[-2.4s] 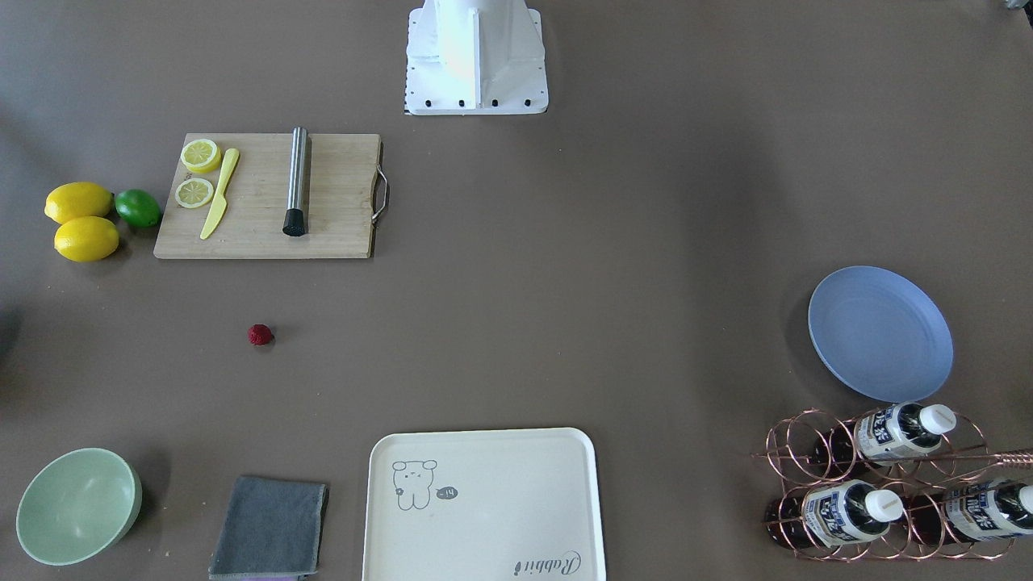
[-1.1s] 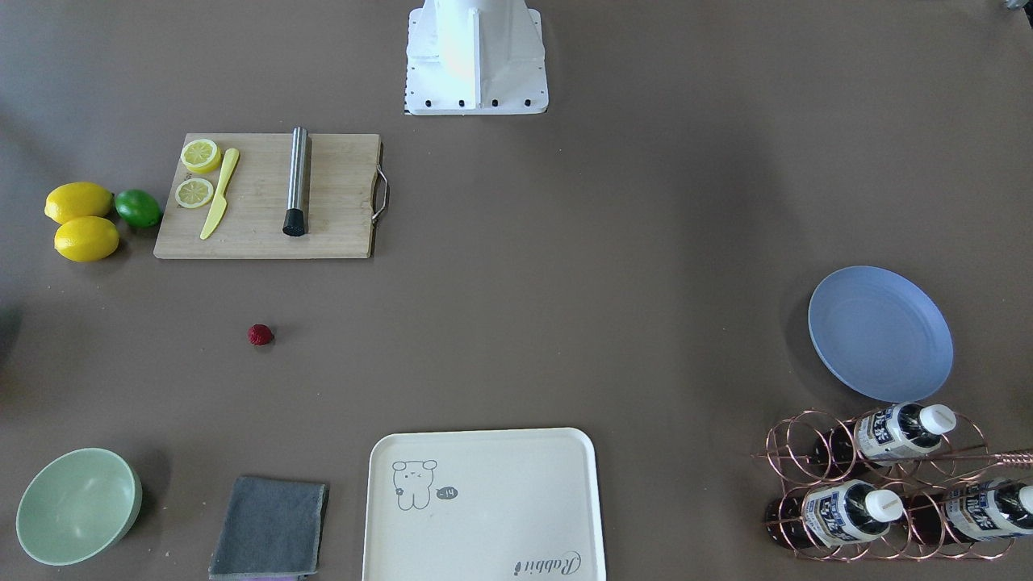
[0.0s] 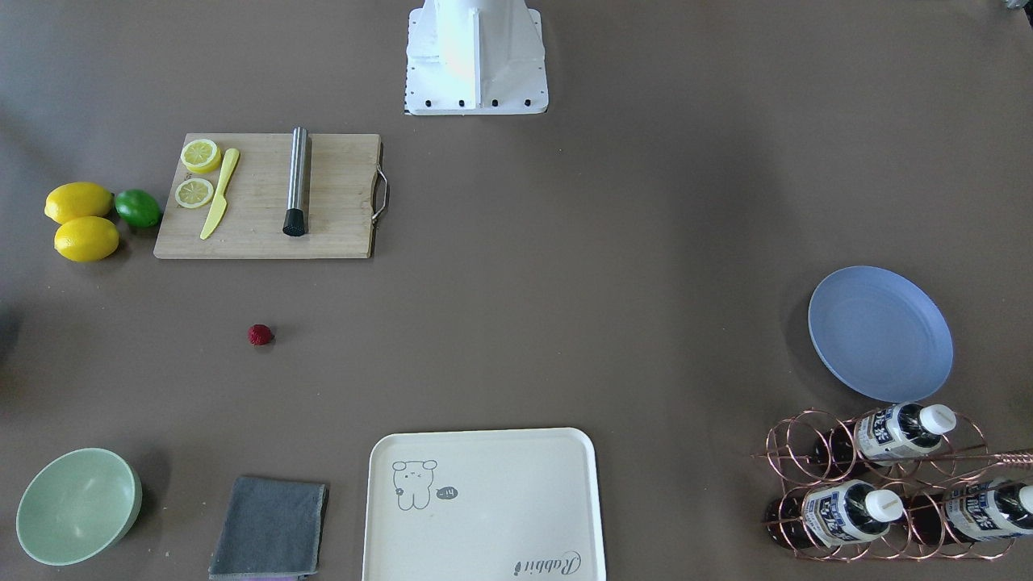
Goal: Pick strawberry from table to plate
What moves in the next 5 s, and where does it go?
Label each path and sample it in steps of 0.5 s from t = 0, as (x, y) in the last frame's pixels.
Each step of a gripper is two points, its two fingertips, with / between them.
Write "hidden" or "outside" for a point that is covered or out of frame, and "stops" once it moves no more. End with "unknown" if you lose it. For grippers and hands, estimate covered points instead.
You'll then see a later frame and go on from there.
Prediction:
blue plate: (880, 334) (880, 334) (880, 334) (880, 334) (880, 334) (880, 334) (880, 334) (880, 334) (875, 333) (862, 331) (848, 330)
robot's left gripper: outside outside outside outside outside/(1029, 315) (1020, 330)/(962, 316) (995, 331)/(939, 317) (972, 337)/(917, 326) (964, 336)/(917, 326) (946, 334)/(926, 330) (918, 337)/(914, 337)

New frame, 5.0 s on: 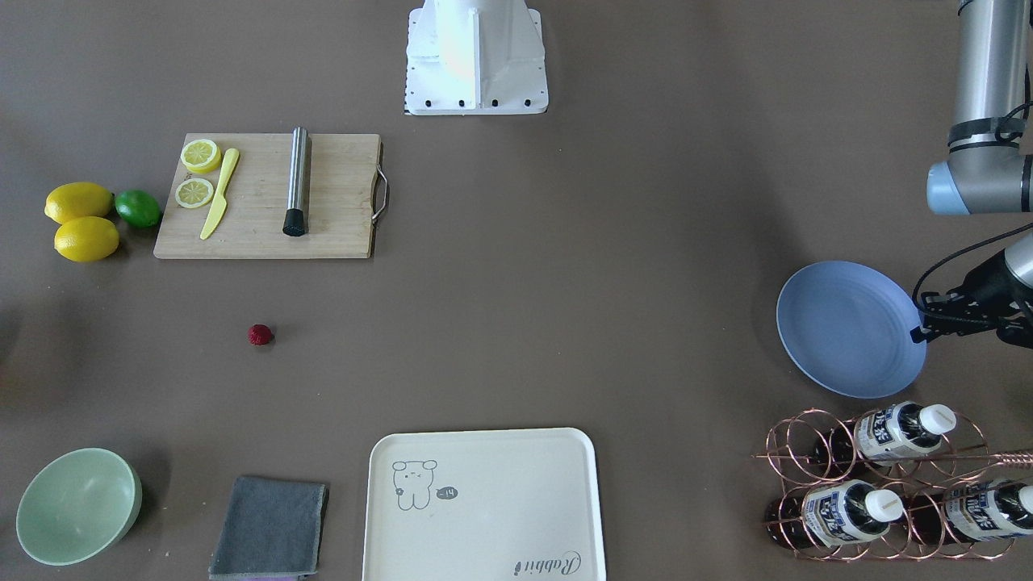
blue plate: (851, 329) (819, 334) (756, 312) (686, 288) (604, 273) (545, 267) (513, 271) (482, 274) (470, 276) stops
robot's left gripper: (919, 336)/(916, 336) (893, 342)/(891, 341) (823, 318)/(821, 318) (745, 274)/(743, 274) (650, 255)/(648, 255) (564, 262)/(562, 262) (536, 258)/(534, 258) (563, 266)/(535, 267) (592, 269)/(545, 269) (607, 277)/(559, 277) (611, 279)/(562, 279)
robot's right gripper: outside outside outside outside (40, 329)/outside (123, 333)/(55, 335) (190, 323)/(126, 325) (251, 317)/(188, 320) (273, 328)/(212, 329) (286, 331)/(226, 332) (281, 336)/(230, 336)

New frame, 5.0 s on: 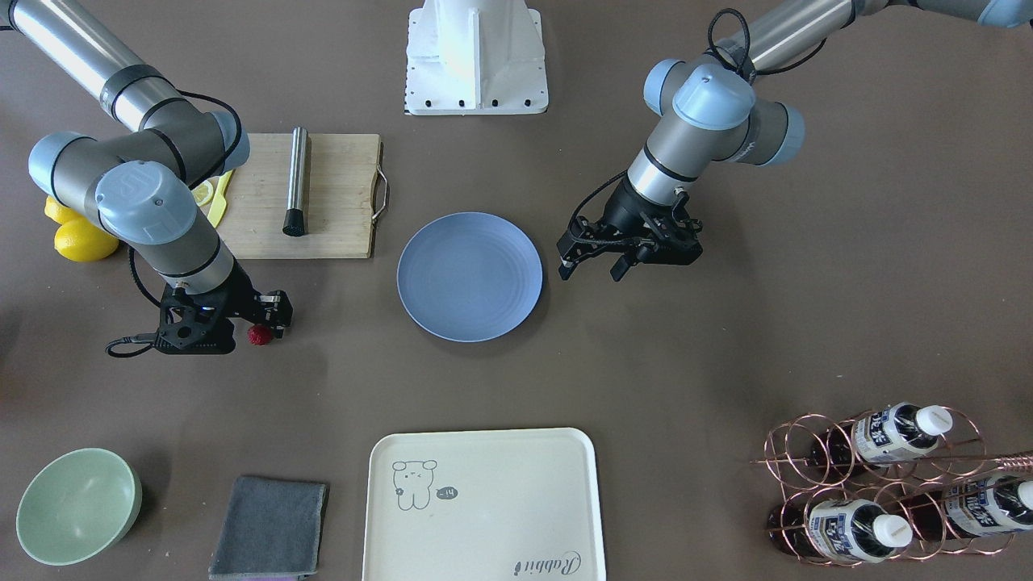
red strawberry: (260, 334) (272, 337) (305, 324) (386, 276) (432, 263) (454, 273) (462, 277) stops
robot's left gripper: (610, 279)/(562, 278) (623, 285)/(574, 285) (710, 314)/(655, 307) (862, 316)/(798, 302) (937, 309)/(869, 298) (967, 308)/(897, 299) (989, 312)/(918, 303) (989, 311)/(919, 303) (1016, 295)/(947, 284) outside outside
robot's right gripper: (282, 335)/(227, 336) (274, 342)/(252, 342) (317, 330)/(295, 332) (408, 271)/(386, 273) (449, 264)/(428, 266) (466, 275)/(446, 277) (477, 280)/(458, 283) (499, 271)/(452, 278) (438, 268)/(375, 274) (198, 274)/(125, 288) outside

